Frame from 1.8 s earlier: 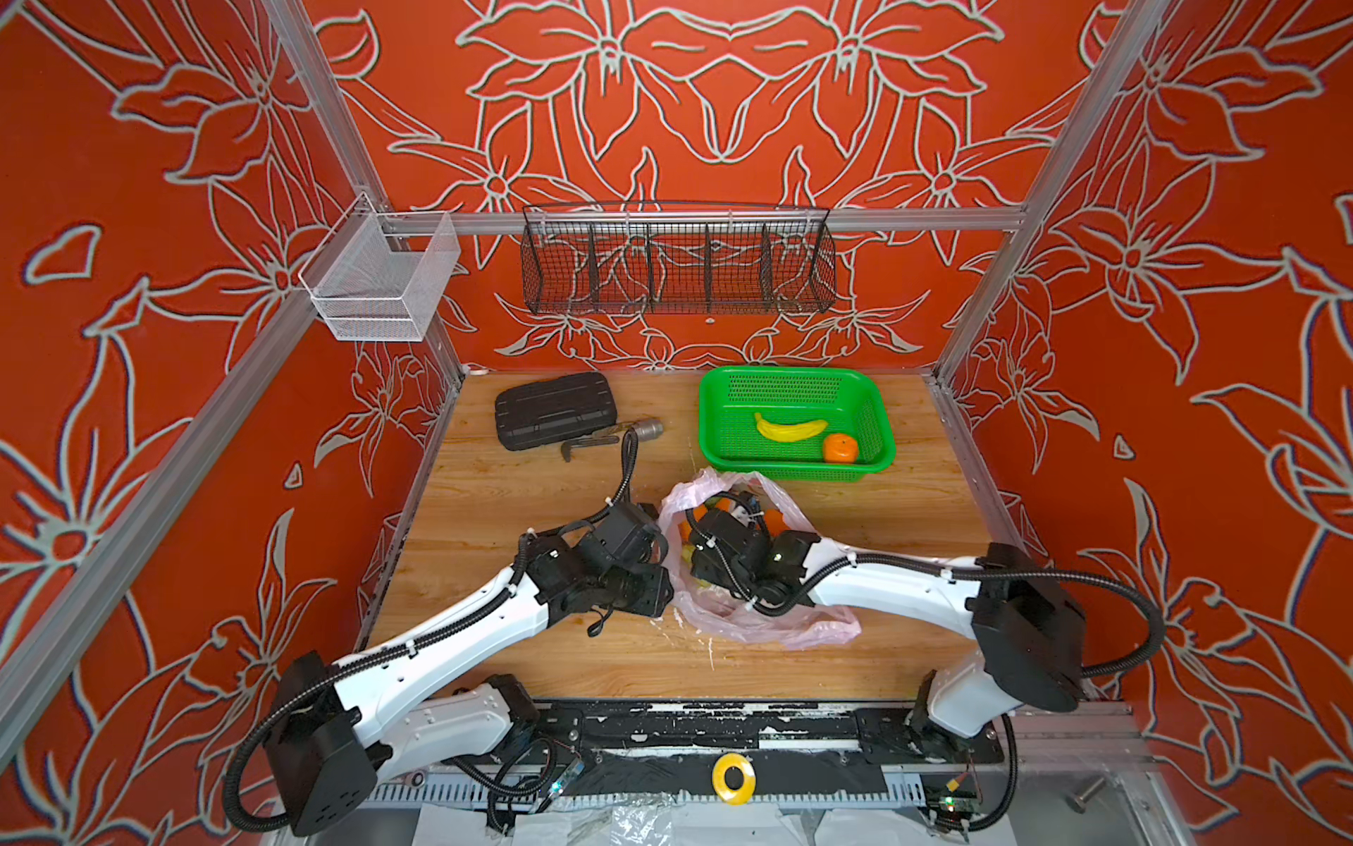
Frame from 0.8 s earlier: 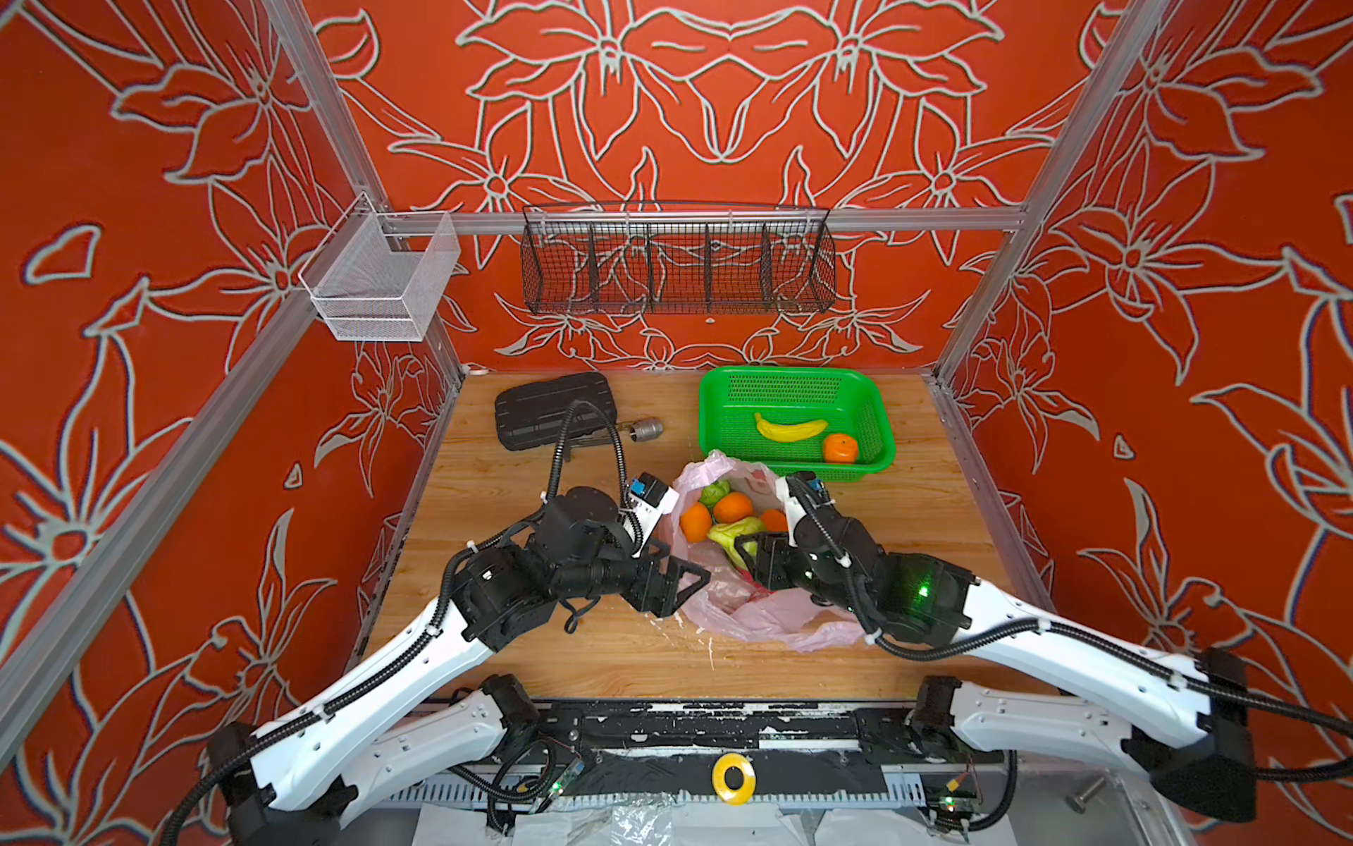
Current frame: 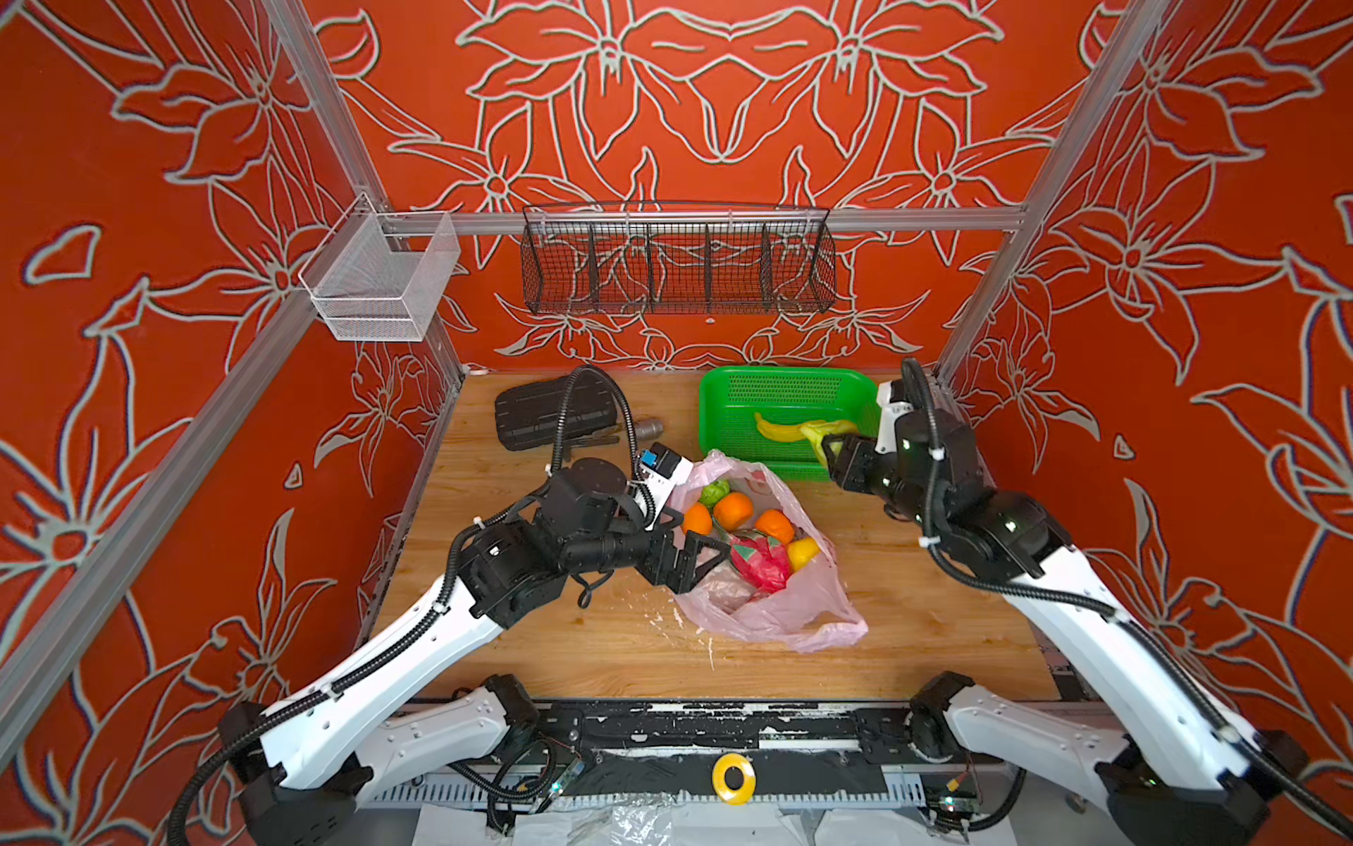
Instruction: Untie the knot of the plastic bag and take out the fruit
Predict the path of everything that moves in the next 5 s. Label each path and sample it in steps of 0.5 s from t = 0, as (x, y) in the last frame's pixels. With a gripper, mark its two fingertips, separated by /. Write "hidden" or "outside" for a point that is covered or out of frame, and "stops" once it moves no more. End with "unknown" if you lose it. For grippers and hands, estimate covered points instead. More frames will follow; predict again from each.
pink plastic bag: (755, 558) (756, 552) (757, 550) (757, 550) (757, 552) (757, 552) (757, 552) (753, 554) (737, 561) (733, 560) (728, 554)
green pear: (831, 440) (839, 419) (841, 414) (841, 417) (839, 419) (839, 419) hidden (839, 419) stops
left gripper: (729, 548)/(687, 588) (742, 519)/(701, 559) (746, 511)/(708, 551) (745, 512)/(709, 553) (733, 521)/(697, 563) (704, 550)/(677, 592) (697, 558)/(680, 595) (688, 552)/(682, 582) (665, 574)/(661, 598) (655, 579)/(650, 603) (651, 574)/(647, 599)
right gripper: (825, 440)/(837, 480) (834, 411)/(844, 437) (834, 403)/(847, 423) (829, 404)/(849, 424) (829, 399)/(856, 422) (833, 407)/(851, 435) (764, 508)/(795, 541) (724, 573)/(744, 605) (693, 597)/(706, 629) (684, 570)/(698, 604) (677, 538)/(689, 573)

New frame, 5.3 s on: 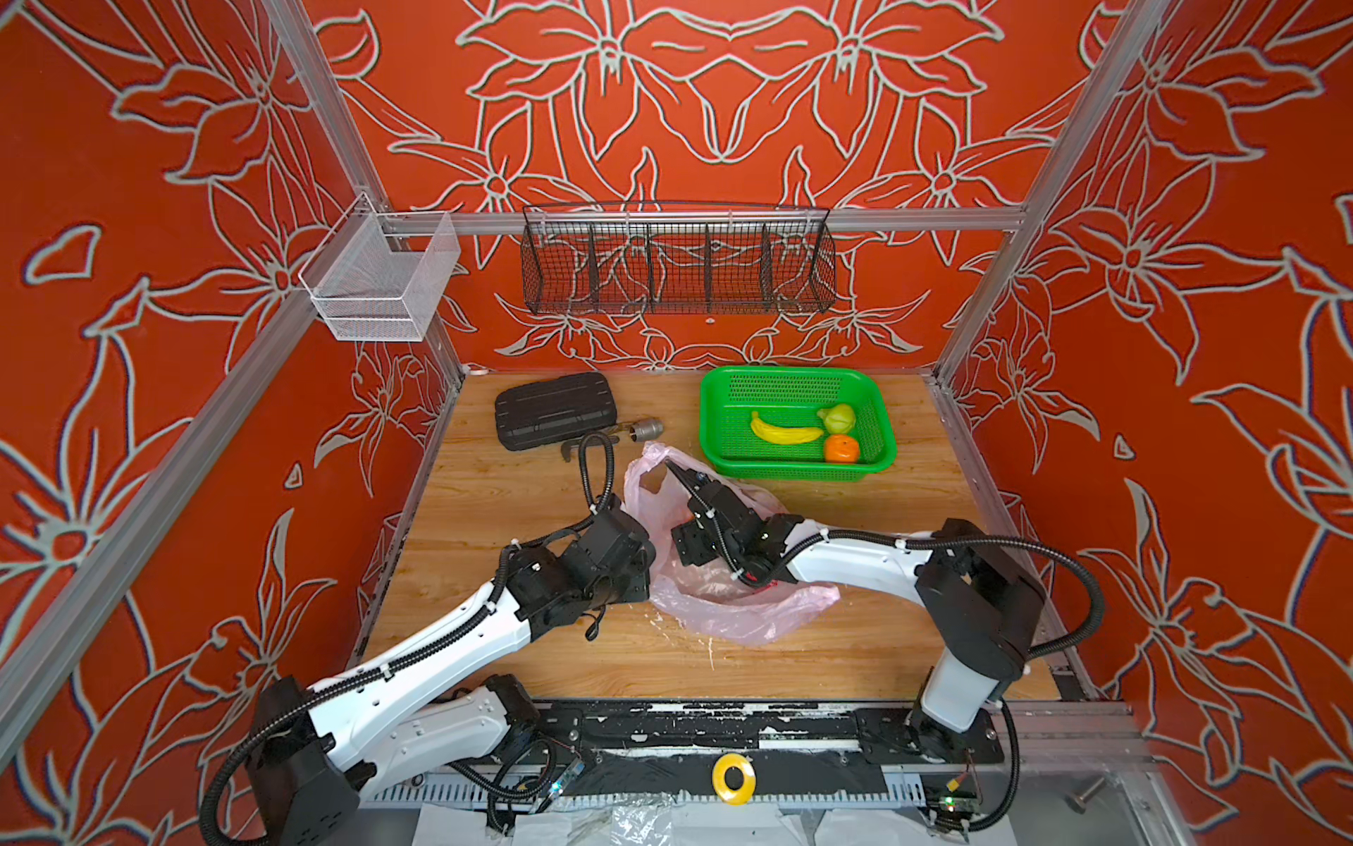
pink plastic bag: (723, 552) (721, 550) (726, 550) (739, 553) (735, 552) (739, 556) (742, 560) stops
orange: hidden hidden (688, 531) (695, 538) (702, 542) (701, 537) (701, 532) (718, 523) (757, 520) (807, 467) (820, 423)
left gripper: (651, 573)/(647, 599) (652, 573)/(648, 599) (659, 558)/(655, 585) (671, 525)/(668, 556) (670, 522)/(666, 551) (665, 525)/(658, 555) (661, 530)/(650, 562) (668, 539)/(640, 582) (674, 518)/(641, 566) (706, 468)/(674, 511) (721, 455)/(697, 488)
right gripper: (672, 531)/(685, 565) (670, 525)/(685, 560) (674, 522)/(691, 556) (684, 528)/(702, 560) (689, 538)/(711, 568) (689, 534)/(713, 565) (691, 529)/(717, 562) (709, 521)/(737, 562) (748, 519)/(777, 562) (795, 465)/(816, 512) (807, 418)/(822, 456)

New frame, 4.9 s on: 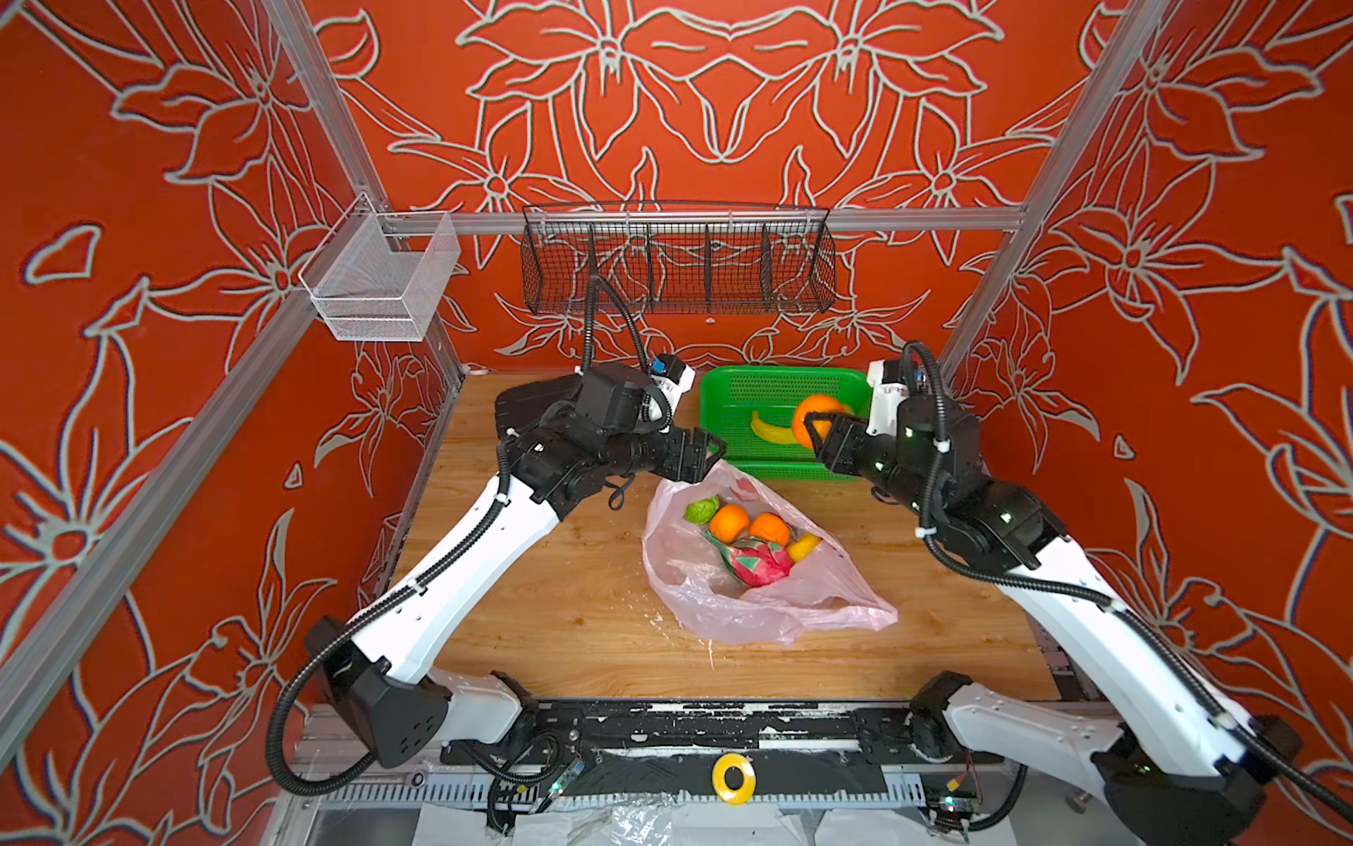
orange: (820, 423) (818, 425) (810, 437) (798, 416) (791, 414) (791, 411) (793, 406) (793, 406) (793, 406) (793, 406) hidden
left gripper: (725, 444)/(700, 480) (704, 497)/(687, 518) (676, 525)/(659, 554) (665, 505)/(647, 543) (670, 491)/(649, 529) (667, 493)/(647, 532) (668, 498)/(641, 542) (689, 508)/(648, 562) (745, 566)/(712, 608) (761, 624)/(728, 651) (780, 678)/(747, 701)
right gripper: (808, 419)/(822, 459) (805, 417)/(822, 444) (804, 425)/(822, 450) (792, 404)/(813, 427) (784, 402)/(808, 426) (785, 394)/(816, 425) (807, 379)/(836, 411) (793, 425)/(826, 459) (773, 506)/(802, 535) (763, 513)/(787, 539) (747, 480)/(763, 503)

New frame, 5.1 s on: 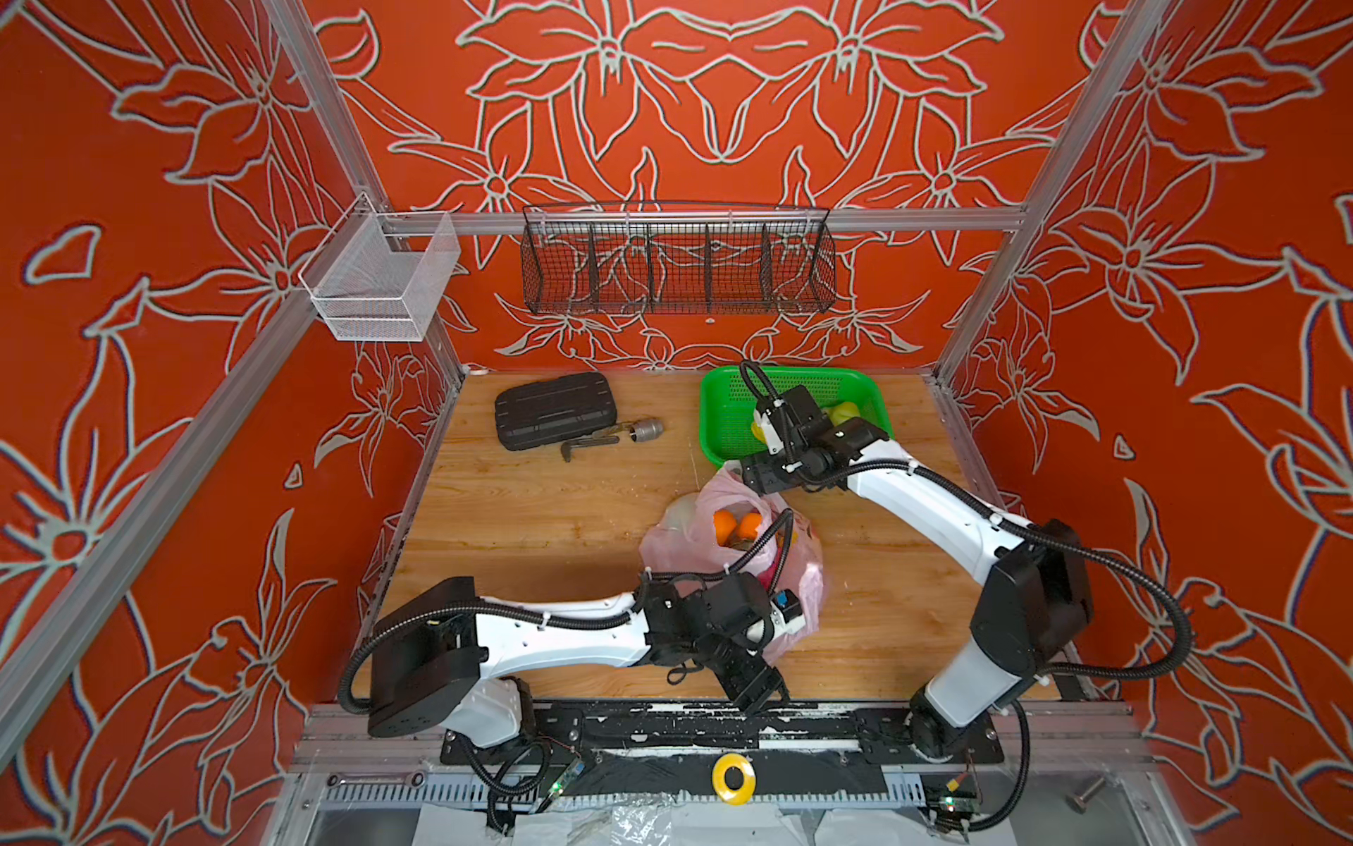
pink plastic bag: (734, 556) (744, 569) (755, 581) stops
left gripper: (786, 692)/(755, 715) (786, 638)/(753, 663) (786, 584)/(751, 611) (785, 583)/(749, 602) (782, 583)/(746, 597) (779, 577)/(743, 594) (771, 570)/(735, 592) (778, 573)/(744, 593) (786, 577)/(753, 594) (784, 576)/(752, 592) (778, 566)/(743, 588)
right gripper: (742, 470)/(755, 493) (775, 506)/(790, 532) (807, 543)/(826, 572) (827, 587)/(845, 608) (833, 593)/(849, 613) (831, 582)/(847, 604) (833, 560)/(844, 585) (825, 554)/(838, 581) stops

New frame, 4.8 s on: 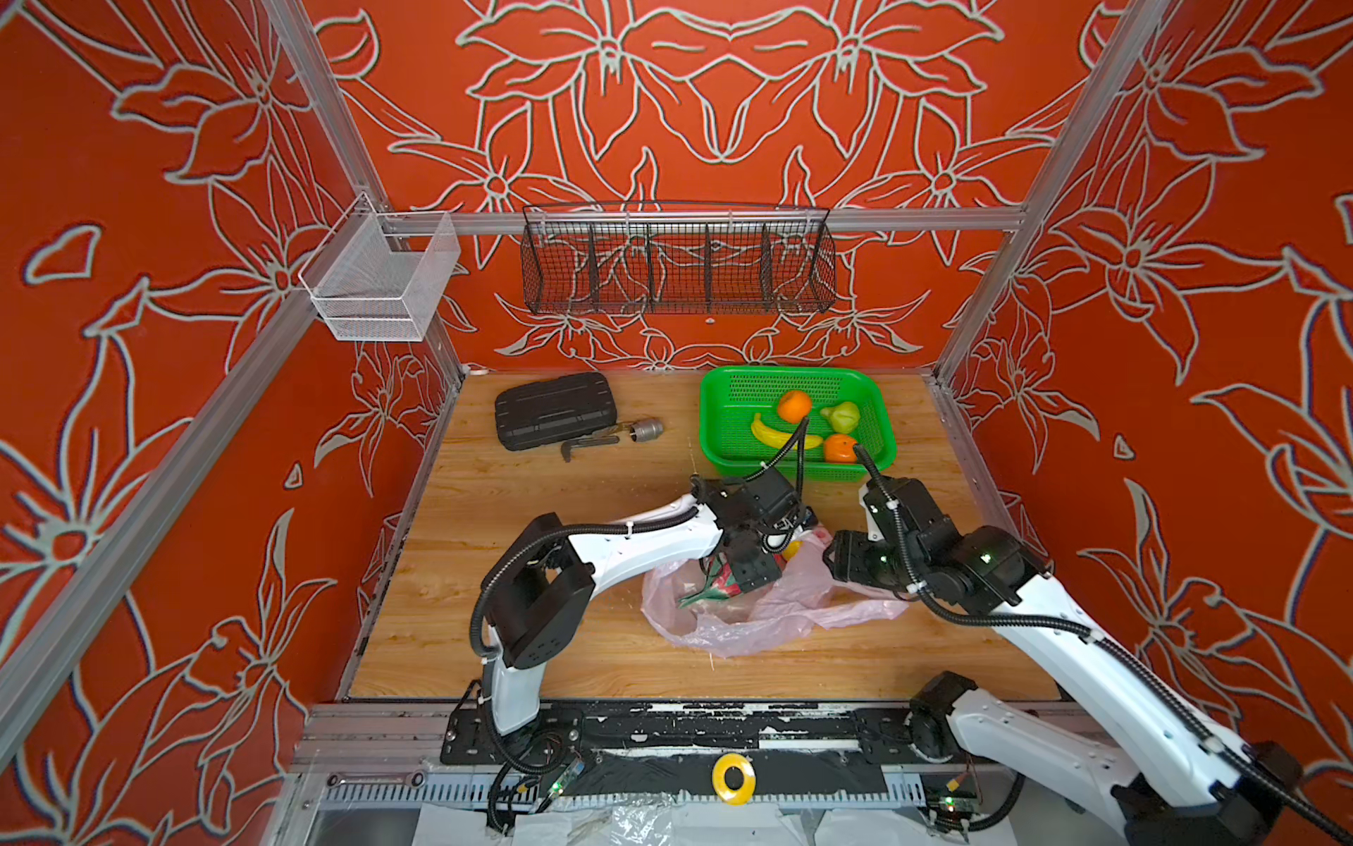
pink dragon fruit: (738, 575) (742, 567) (755, 496) (767, 426) (751, 391) (744, 413) (756, 426) stops
left gripper: (780, 573)/(746, 592) (776, 558)/(740, 584) (785, 491)/(754, 521) (793, 424)/(768, 458) (771, 375)/(746, 397) (754, 390)/(728, 415) (764, 407)/(737, 428) (767, 412)/(740, 437) (779, 408)/(740, 436) (794, 349)/(773, 382) (734, 385)/(717, 440)
right gripper: (822, 552)/(835, 580) (822, 563)/(835, 588) (834, 533)/(847, 566) (846, 504)/(859, 544) (861, 483)/(872, 529) (857, 486)/(867, 531) (848, 488)/(857, 531) (848, 489)/(856, 531) (850, 491)/(858, 535) (854, 495)/(868, 541) (813, 502)/(841, 541)

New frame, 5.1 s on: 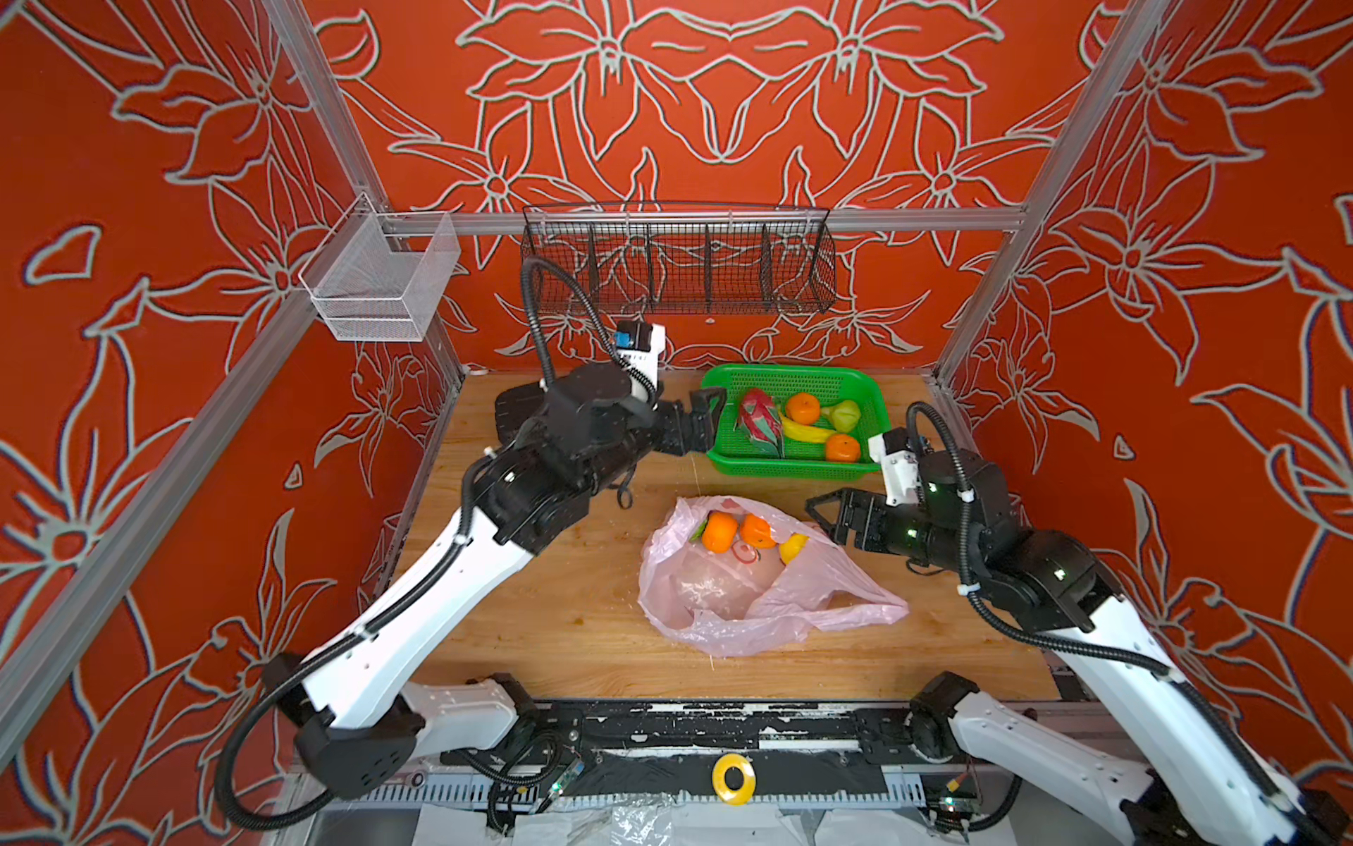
pink plastic bag: (755, 577) (752, 577) (736, 576) (728, 578) (727, 584) stops
left gripper: (725, 391)/(708, 448) (711, 482)/(688, 524) (700, 520)/(678, 554) (690, 528)/(671, 559) (686, 537)/(664, 571) stops
right gripper: (808, 503)/(837, 541) (762, 541)/(788, 573) (725, 584)/(745, 610) (721, 627)/(738, 657) (720, 634)/(734, 666) (710, 601)/(720, 634) (704, 571)/(714, 603) (697, 543)/(708, 572) (694, 531)/(706, 561) (693, 527)/(706, 558) (707, 537)/(717, 573)

